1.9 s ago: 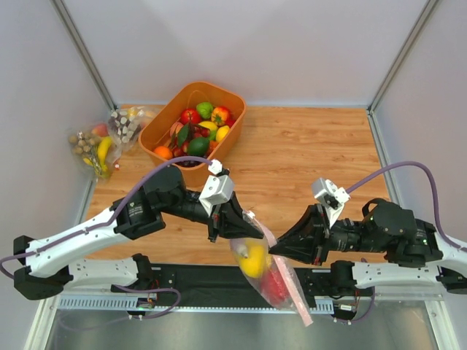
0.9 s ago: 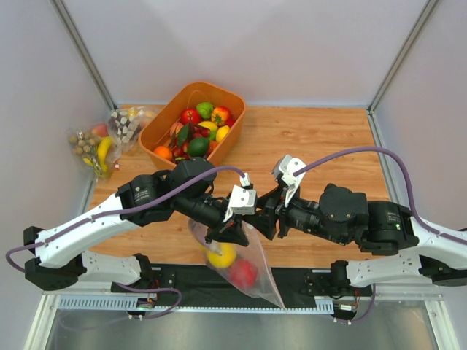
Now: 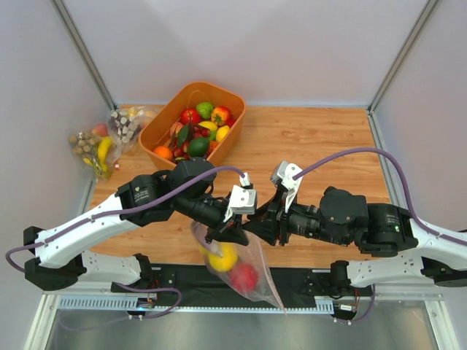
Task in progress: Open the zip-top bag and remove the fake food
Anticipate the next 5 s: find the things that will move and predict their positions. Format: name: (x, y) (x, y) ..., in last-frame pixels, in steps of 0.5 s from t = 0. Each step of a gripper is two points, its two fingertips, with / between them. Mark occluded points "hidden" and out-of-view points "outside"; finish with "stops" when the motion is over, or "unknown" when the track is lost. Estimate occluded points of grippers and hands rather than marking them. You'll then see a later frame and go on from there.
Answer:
clear zip-top bag of fake food: (237, 262) (237, 260) (235, 256) (236, 253) (237, 251) (241, 252) (245, 254) (241, 251) (233, 247) (239, 236) (244, 226)
red and yellow apple: (244, 278) (245, 271) (246, 266) (249, 266) (252, 264) (257, 262) (265, 261) (261, 258) (253, 255) (255, 250) (258, 247)
robot's left gripper: (248, 244)/(248, 244) (247, 240)/(247, 240) (245, 232)/(245, 232) (245, 231)/(245, 231) (247, 231)/(247, 231) (247, 232)/(247, 232) (247, 231)/(247, 232) (247, 235)/(247, 235) (242, 227)/(242, 227) (235, 205)/(235, 205) (219, 181)/(219, 181)
robot's right gripper: (243, 223)/(247, 215) (245, 219)/(245, 218) (243, 220)/(244, 219) (243, 221)/(244, 218) (242, 224)/(244, 219) (242, 221)/(243, 219) (242, 226)/(243, 225) (244, 230)/(245, 228) (251, 231)/(252, 230) (258, 232)/(259, 230) (267, 236)/(268, 235)

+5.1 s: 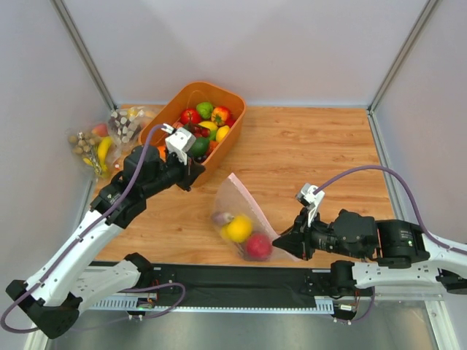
clear zip-top bag of fake food: (244, 223) (242, 229) (239, 231) (239, 233) (237, 230) (236, 225) (237, 231) (242, 239) (242, 240) (241, 231) (241, 222)
red and yellow apple: (258, 246) (257, 250) (253, 252) (252, 251) (252, 247) (250, 242) (250, 247) (251, 251) (251, 252) (251, 247) (251, 242)
robot's left gripper: (206, 169)/(206, 169) (202, 166)/(211, 174) (223, 175)/(229, 197) (234, 205)/(234, 209) (231, 203)/(231, 203) (221, 189)/(221, 189) (227, 208)/(227, 208) (227, 215)/(227, 215) (227, 215)/(227, 215) (219, 188)/(227, 210) (208, 186)/(220, 200)
robot's right gripper: (273, 241)/(274, 239) (274, 245)/(275, 244) (267, 245)/(268, 244) (266, 245)/(267, 244) (269, 243)/(270, 241) (272, 240)/(274, 239) (267, 225)/(281, 209) (247, 220)/(260, 208) (243, 228)/(251, 220) (243, 220)/(243, 220) (247, 201)/(247, 201)

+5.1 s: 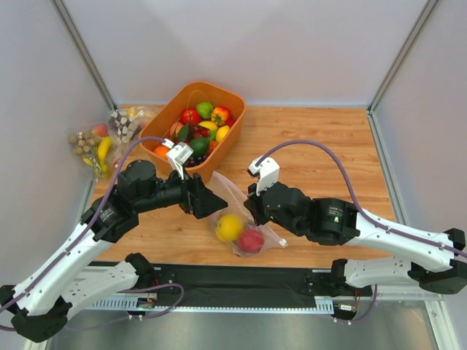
clear zip-top bag of fake food: (241, 219) (239, 220) (237, 223) (236, 224) (243, 220) (262, 212) (247, 219) (243, 218) (250, 221) (252, 223) (254, 226)
red and yellow apple: (251, 240) (249, 242) (247, 245) (245, 246) (248, 243) (267, 229) (251, 232) (245, 232) (245, 232) (250, 232) (255, 232)
robot's left gripper: (213, 193)/(227, 203) (219, 198)/(235, 204) (226, 199)/(242, 205) (235, 204)/(235, 205) (231, 205)/(231, 205) (224, 194)/(224, 194) (208, 208)/(208, 208) (199, 198)/(207, 203) (235, 211)/(242, 218) (243, 225)/(252, 234) (247, 225)/(261, 240)
robot's right gripper: (246, 202)/(246, 201) (243, 205)/(243, 205) (242, 210)/(242, 210) (243, 212)/(243, 212) (254, 208)/(254, 208) (292, 186)/(293, 186) (273, 206)/(273, 206) (258, 205)/(258, 205) (259, 206)/(259, 206) (261, 205)/(261, 205) (264, 207)/(264, 207)

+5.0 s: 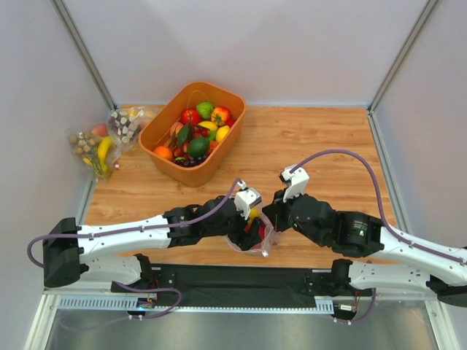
clear zip-top bag of fake food: (254, 227) (257, 228) (256, 229) (255, 231) (248, 236) (241, 241) (235, 243) (228, 240) (225, 242) (225, 247) (221, 251)
red and yellow apple: (255, 232) (259, 232) (259, 231) (257, 230) (250, 230) (244, 229) (242, 222) (238, 216) (238, 215) (243, 218) (243, 219)
robot's left gripper: (248, 225)/(262, 240) (251, 225)/(267, 241) (243, 224)/(261, 237) (247, 230)/(262, 241) (248, 230)/(258, 238) (236, 226)/(245, 235) (234, 211)/(245, 222) (224, 201)/(234, 211) (232, 211)/(239, 223) (237, 209)/(243, 221) (240, 205)/(245, 217)
robot's right gripper: (264, 208)/(264, 208) (265, 212)/(265, 212) (268, 211)/(268, 211) (267, 213)/(267, 213) (268, 213)/(268, 213) (265, 215)/(265, 215) (256, 225)/(256, 225) (250, 225)/(250, 225) (263, 216)/(263, 216) (265, 220)/(265, 220) (262, 222)/(262, 222)

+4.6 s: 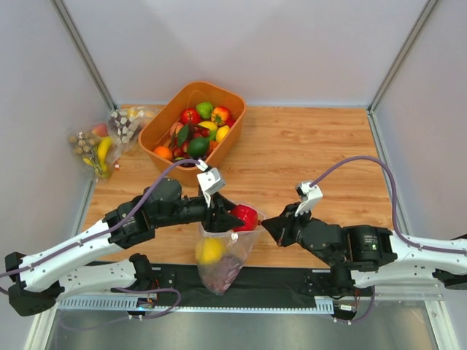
clear zip-top bag of fake food: (225, 247) (220, 252) (214, 256) (216, 258) (215, 262) (208, 264) (205, 263) (205, 261) (199, 262) (212, 253) (233, 239)
red and yellow apple: (244, 219) (243, 219) (243, 220) (241, 234) (241, 238) (237, 227) (212, 246) (203, 249) (198, 247) (213, 239) (234, 229)
robot's left gripper: (237, 208)/(243, 221) (241, 205)/(245, 217) (241, 205)/(246, 217) (236, 226)/(242, 236) (241, 227)/(247, 238) (235, 213)/(243, 223) (237, 212)/(237, 212) (235, 225)/(235, 225) (221, 239)/(222, 245) (219, 244)/(221, 251) (225, 224)/(230, 234)
robot's right gripper: (265, 221)/(265, 221) (262, 222)/(262, 222) (261, 224)/(261, 224) (264, 228)/(264, 228) (259, 232)/(259, 232) (251, 238)/(251, 238) (247, 241)/(248, 241) (249, 238)/(250, 238) (239, 236)/(239, 236) (239, 223)/(240, 223) (258, 206)/(258, 206)

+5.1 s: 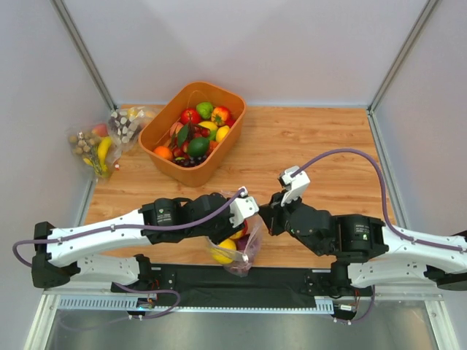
clear zip-top bag of fake food: (235, 237) (234, 239) (236, 239) (238, 239) (237, 239) (230, 238) (220, 234) (217, 228) (218, 220) (217, 217) (217, 215)
red and yellow apple: (236, 228) (238, 226) (242, 225) (245, 224) (244, 223) (239, 224) (229, 223) (226, 224) (225, 222) (217, 223) (198, 209)
robot's left gripper: (229, 222)/(234, 233) (232, 209)/(245, 232) (233, 209)/(247, 231) (239, 216)/(248, 229) (239, 214)/(248, 228) (233, 223)/(240, 238) (222, 222)/(230, 237) (221, 219)/(229, 235) (219, 218)/(226, 234) (209, 217)/(215, 234) (189, 203)/(197, 221)
robot's right gripper: (258, 207)/(258, 207) (253, 218)/(253, 218) (253, 220)/(253, 220) (257, 221)/(257, 221) (257, 223)/(257, 223) (261, 221)/(261, 221) (265, 226)/(276, 220) (234, 246)/(246, 231) (233, 237)/(247, 222) (231, 234)/(245, 219) (236, 228)/(250, 215)

